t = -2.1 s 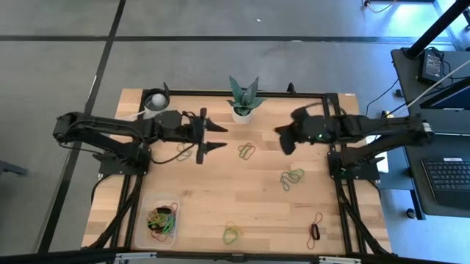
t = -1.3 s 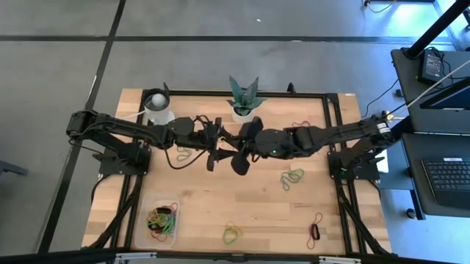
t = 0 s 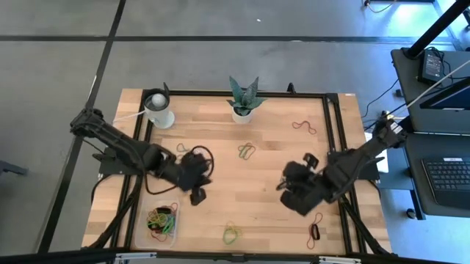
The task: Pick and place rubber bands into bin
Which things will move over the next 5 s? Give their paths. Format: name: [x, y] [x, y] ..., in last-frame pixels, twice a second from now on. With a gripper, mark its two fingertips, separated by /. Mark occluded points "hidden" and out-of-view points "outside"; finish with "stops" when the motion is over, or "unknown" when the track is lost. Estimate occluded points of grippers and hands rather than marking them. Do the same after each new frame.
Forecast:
robot's left gripper: [211, 182]/[211, 182] [169, 225]/[169, 225] [158, 232]/[160, 234] [157, 224]/[161, 231] [172, 185]/[173, 187] [210, 185]/[210, 185] [234, 204]/[234, 204] [235, 217]/[233, 224] [227, 228]/[225, 236] [226, 233]/[227, 240] [220, 232]/[220, 233]
robot's right gripper: [284, 179]/[287, 173] [285, 203]/[288, 198] [281, 208]/[284, 203] [269, 206]/[272, 201] [270, 209]/[271, 209] [298, 213]/[298, 213] [308, 193]/[308, 193] [308, 190]/[308, 190] stops

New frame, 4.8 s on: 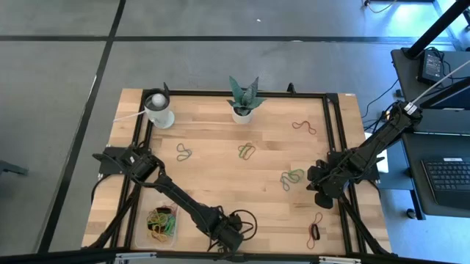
robot's left gripper: [222, 232]/[223, 238] [215, 228]/[215, 229] [215, 227]/[215, 227] [219, 228]/[220, 230] [214, 229]/[216, 236] [210, 230]/[210, 230] [201, 212]/[201, 212] [164, 216]/[164, 216] [156, 214]/[157, 216] [159, 193]/[160, 199] [200, 171]/[201, 175]
robot's right gripper: [307, 190]/[307, 189] [307, 188]/[307, 188] [307, 188]/[307, 188] [306, 188]/[306, 188] [304, 188]/[304, 188] [304, 188]/[304, 188] [304, 188]/[304, 188] [301, 186]/[301, 186] [295, 185]/[295, 185] [281, 184]/[281, 184] [257, 162]/[257, 162]

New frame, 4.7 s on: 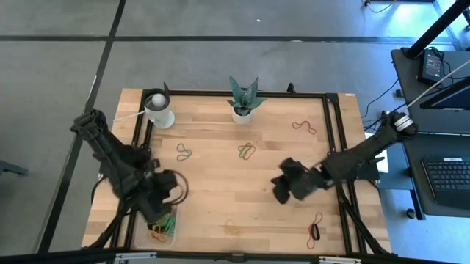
reddish-brown rubber band: [246, 151] [246, 151] [246, 151] [247, 150] [247, 149] [245, 148] [232, 149] [229, 148] [231, 152] [231, 165] hidden
robot's left gripper: [170, 183]/[171, 188] [216, 168]/[216, 171] [218, 162]/[218, 162] [220, 158]/[220, 158] [219, 155]/[219, 155] [211, 144]/[211, 145] [219, 147]/[219, 159] [237, 145]/[238, 159] [241, 148]/[241, 150] [236, 164]/[236, 164] [204, 191]/[204, 191]
robot's right gripper: [272, 181]/[272, 181] [251, 150]/[252, 149] [258, 152]/[258, 147] [253, 158]/[252, 154] [255, 155]/[255, 155] [253, 144]/[253, 144] [233, 146]/[233, 146] [231, 146]/[231, 146] [233, 148]/[233, 148] [238, 157]/[239, 154] [249, 164]/[250, 159]

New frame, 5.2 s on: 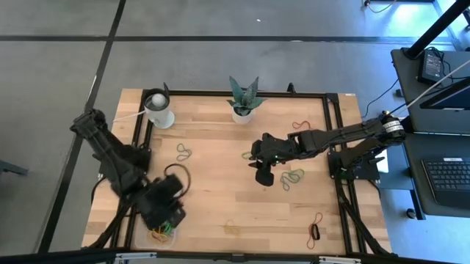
black band: [315, 232] [315, 232] [315, 232] hidden hidden hidden hidden hidden [270, 178] [256, 179] [249, 180]
robot's left gripper: [183, 206]/[183, 206] [155, 223]/[155, 224] [151, 219]/[155, 225] [168, 200]/[169, 205] [187, 186]/[188, 191] [198, 177]/[199, 182] [206, 165]/[207, 170] [227, 167]/[228, 176] [258, 170]/[258, 188] [259, 170]/[258, 189] [259, 182]/[258, 185]
robot's right gripper: [249, 167]/[250, 161] [256, 183]/[256, 177] [278, 197]/[280, 194] [311, 213]/[312, 213] [315, 234]/[317, 233] [318, 235]/[324, 233] [318, 235]/[318, 235] [303, 201]/[304, 201] [269, 176]/[269, 175] [257, 178]/[257, 178] [252, 180]/[252, 179]

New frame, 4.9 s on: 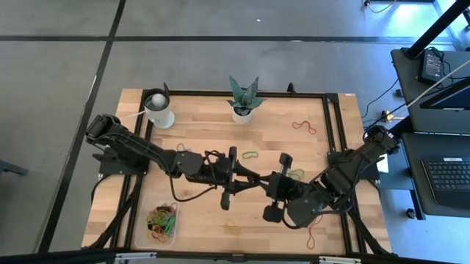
black band: [254, 179] [229, 184] [204, 189] [188, 197] hidden hidden [166, 222] stops
robot's left gripper: [259, 177]/[258, 185] [257, 183]/[257, 183] [216, 178]/[216, 178] [173, 209]/[173, 209] [160, 222]/[160, 224] [162, 218]/[165, 226] [172, 169]/[175, 174] [186, 142]/[191, 151] [180, 149]/[187, 157] [185, 163]/[185, 163] [192, 168]/[192, 168]
robot's right gripper: [253, 178]/[253, 177] [252, 183]/[254, 178] [263, 186]/[265, 178] [277, 189]/[278, 183] [292, 181]/[292, 177] [291, 178]/[291, 175] [288, 171]/[288, 168] [286, 163]/[287, 160] [285, 154]/[286, 152] stops

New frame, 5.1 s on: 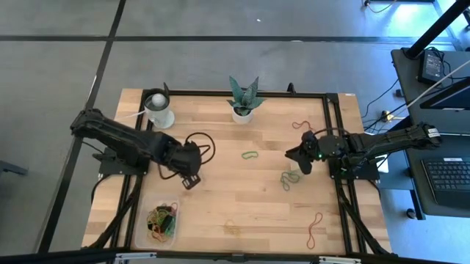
robot's left gripper: [191, 170]/[191, 170] [165, 190]/[165, 191] [159, 219]/[160, 219] [160, 218]/[161, 218] [158, 215]/[164, 220] [158, 217]/[164, 221] [168, 204]/[173, 207] [210, 153]/[210, 153] [224, 134]/[224, 134] [233, 138]/[233, 138] [233, 138]/[233, 139]
robot's right gripper: [285, 156]/[286, 153] [288, 162]/[288, 159] [288, 163]/[288, 160] [287, 163]/[288, 160] [288, 165]/[289, 162] [288, 165]/[289, 162] [288, 165]/[289, 162] [287, 157]/[288, 154] [287, 130]/[288, 129] [309, 127]/[311, 126] [308, 126]/[316, 123]

